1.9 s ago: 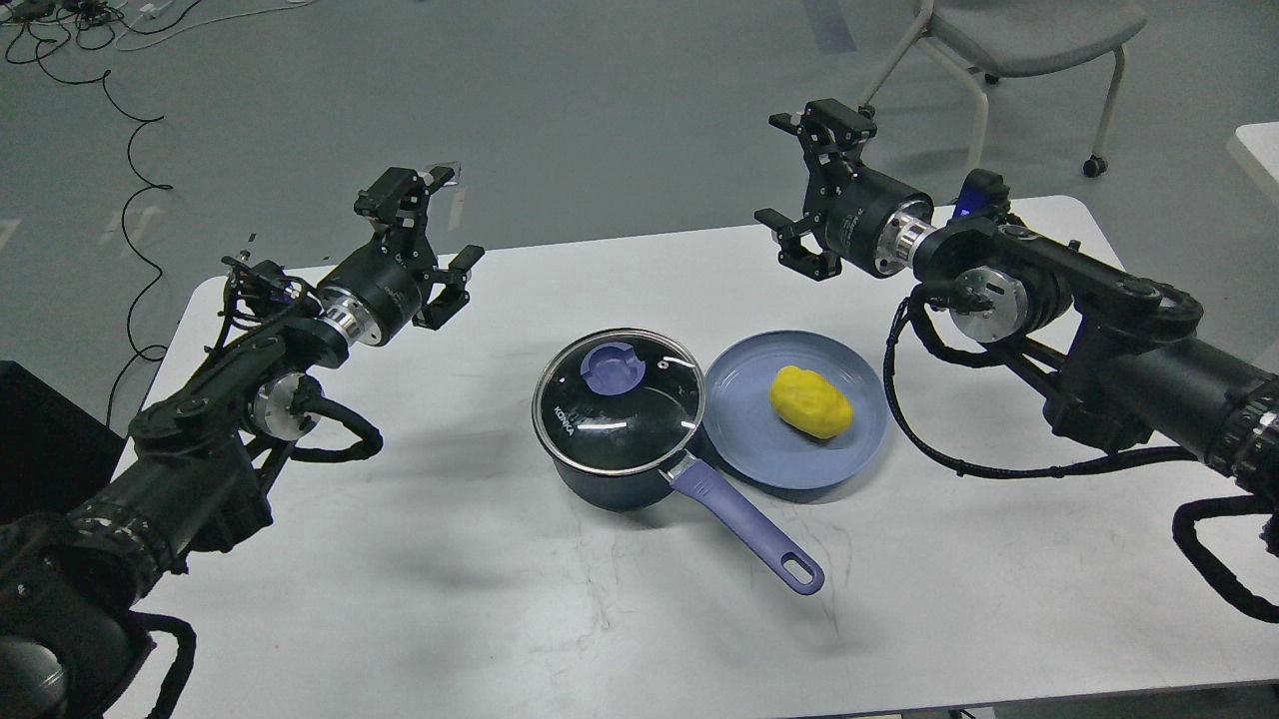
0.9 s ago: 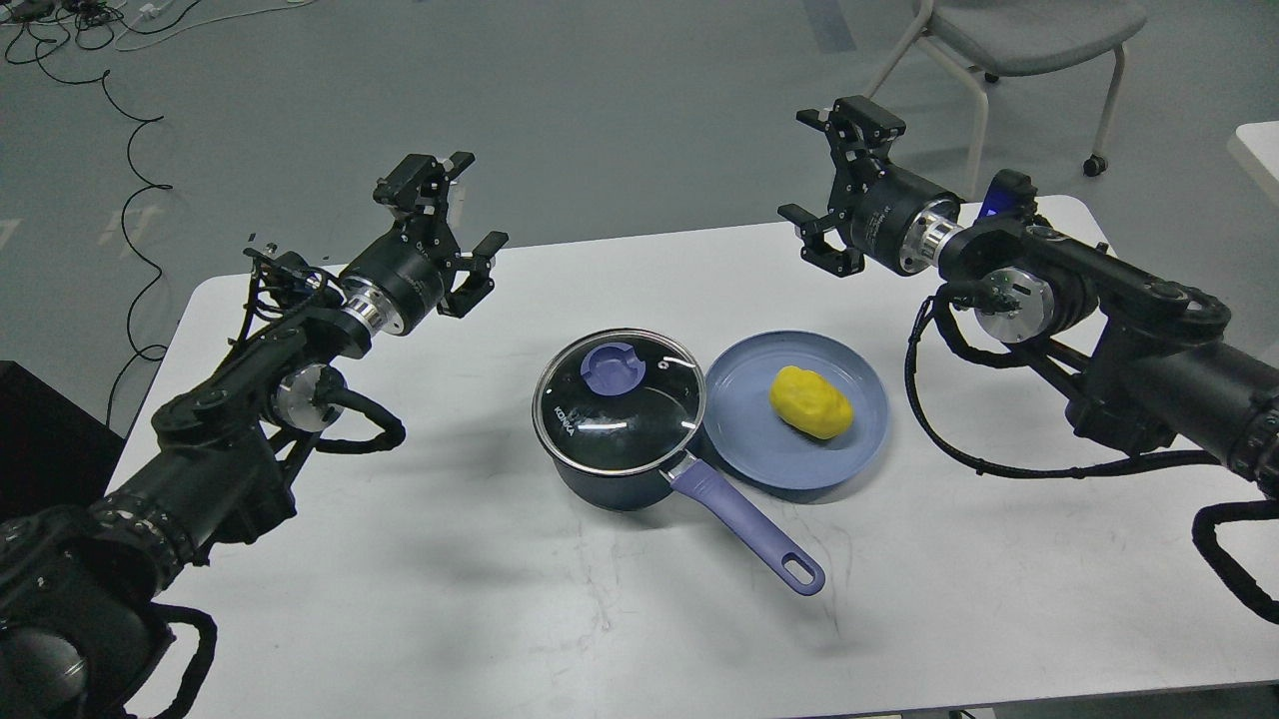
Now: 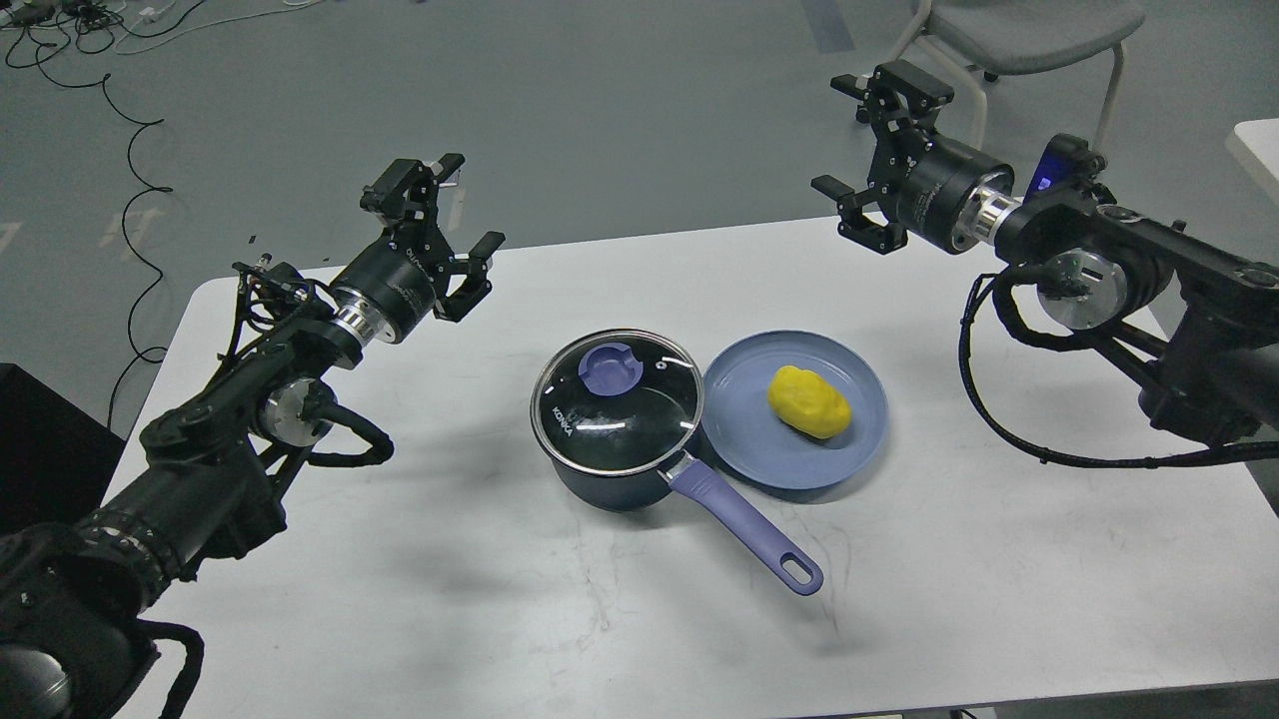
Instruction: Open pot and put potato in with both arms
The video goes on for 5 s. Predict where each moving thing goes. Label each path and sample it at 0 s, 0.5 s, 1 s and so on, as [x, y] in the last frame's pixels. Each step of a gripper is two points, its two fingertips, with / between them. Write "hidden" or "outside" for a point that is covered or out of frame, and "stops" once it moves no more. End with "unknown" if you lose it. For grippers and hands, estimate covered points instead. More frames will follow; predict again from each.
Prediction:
robot's left gripper: [459, 155]/[500, 226] [442, 127]/[457, 196] [537, 139]/[494, 136] [658, 360]/[611, 283] [673, 375]/[626, 308] [676, 371]/[629, 306] [657, 383]/[610, 318] [656, 418]/[613, 352] [654, 400]/[609, 336] stops
robot's right gripper: [833, 83]/[812, 176] [934, 58]/[898, 152] [959, 100]/[922, 189] [972, 115]/[936, 202] [978, 127]/[943, 212] [981, 133]/[947, 218] [981, 134]/[948, 219] [985, 135]/[952, 220] [991, 136]/[958, 220] [992, 141]/[959, 225] [998, 146]/[965, 229]

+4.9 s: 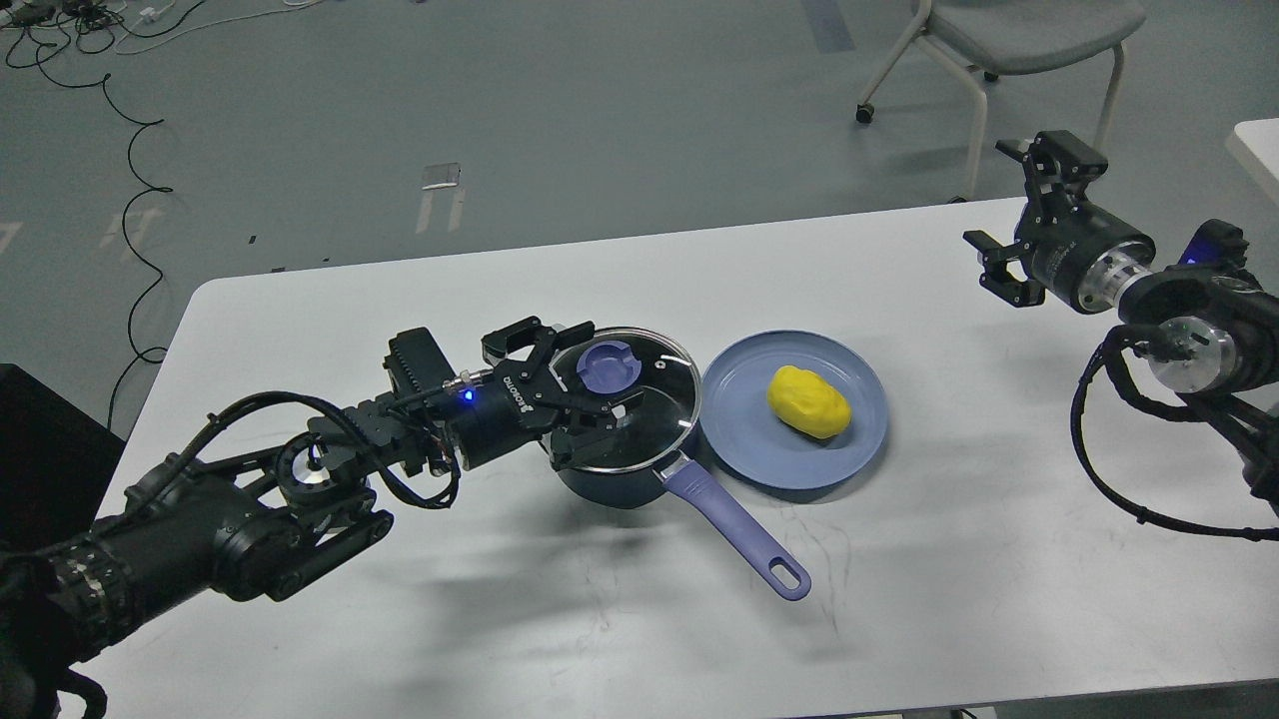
glass lid with blue knob: [618, 399] [618, 399] [626, 403] [618, 381] [549, 344] [447, 375] [401, 450] stops
robot's left gripper: [649, 402]/[608, 344] [649, 411]/[614, 360] [645, 403]/[620, 367] [633, 371]/[606, 336] [565, 338]/[536, 301] [465, 363]/[433, 332] [425, 431]/[390, 405] [428, 456]/[376, 426] [403, 422]/[342, 401] [258, 178]/[212, 208] [263, 57]/[312, 147]
robot's right gripper: [997, 145]/[964, 229] [1002, 152]/[969, 235] [1005, 160]/[973, 242] [1005, 163]/[973, 245] [1003, 163]/[971, 245] [999, 156]/[967, 238] [994, 164]/[964, 246] [995, 164]/[965, 246] [998, 154]/[967, 236] [901, 138]/[902, 218] [777, 265]/[832, 279]

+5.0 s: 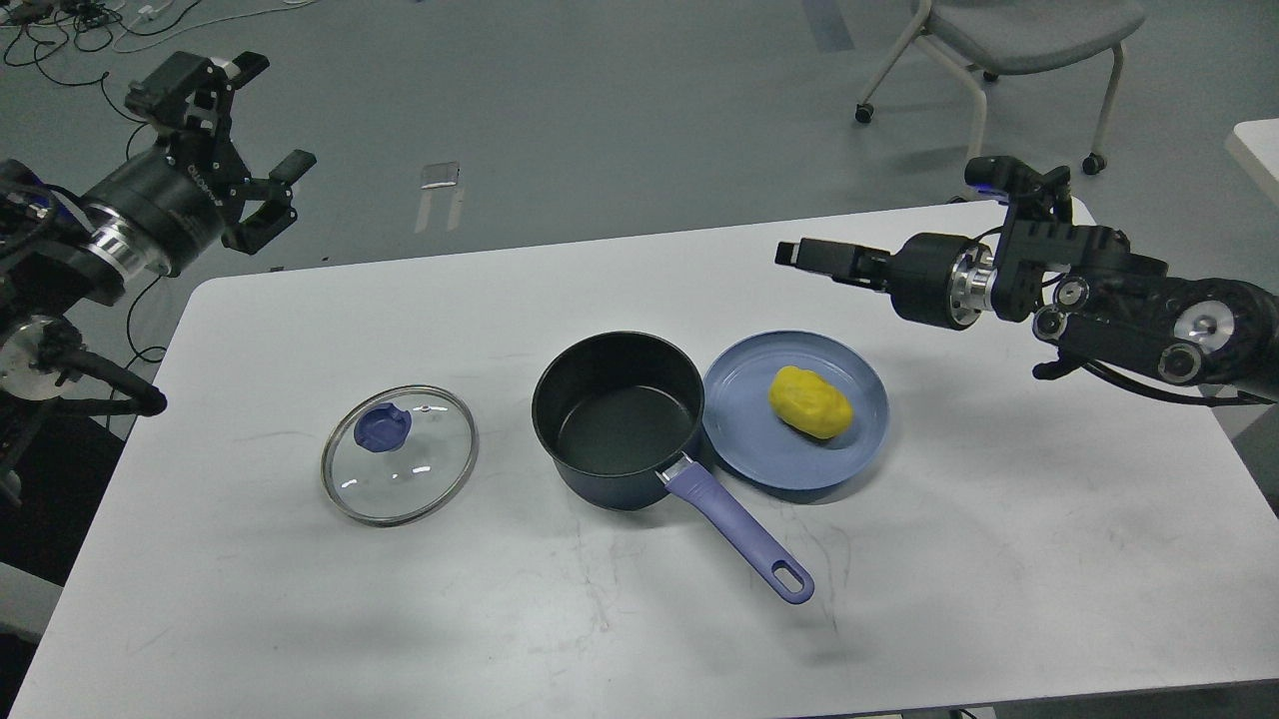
yellow potato: [809, 401] [809, 401] [809, 401] [809, 401] [808, 395] [770, 336] [671, 310] [612, 354] [621, 347] [607, 373] [596, 435]
robot's left gripper: [267, 58]/[316, 148] [327, 93]/[368, 181] [321, 106]/[362, 193] [312, 116]/[353, 201] [309, 124]/[350, 208] [313, 127]/[353, 211] [318, 129]/[357, 213] [305, 124]/[346, 208] [296, 123]/[337, 208] [300, 131]/[340, 214] [302, 133]/[341, 217]
robot's right gripper: [778, 272]/[834, 283] [809, 389]/[852, 340] [812, 403]/[856, 356] [776, 416]/[817, 375] [797, 418]/[811, 403] [779, 361]/[782, 358] [646, 336]/[648, 333] [616, 372]/[629, 356] [612, 373]/[635, 353] [592, 377]/[639, 344] [580, 371]/[632, 336]

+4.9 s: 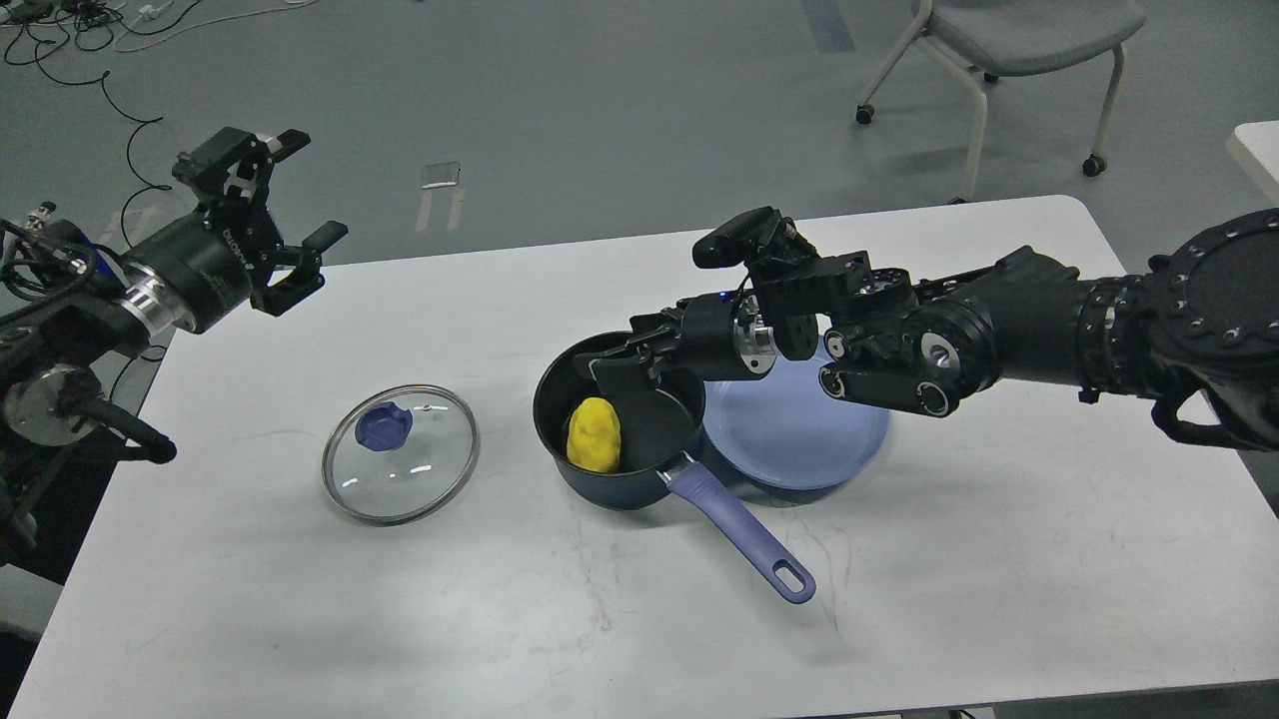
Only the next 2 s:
yellow potato: [594, 435] [608, 435] [621, 435] stops
robot's left gripper: [302, 132]/[341, 216] [298, 133]/[339, 216] [298, 107]/[345, 192] [356, 103]/[415, 183] [370, 154]/[433, 226]
robot's right gripper: [583, 373]/[634, 339] [534, 272]/[596, 249] [618, 24]/[653, 95] [879, 8]/[846, 107] [930, 81]/[886, 174]

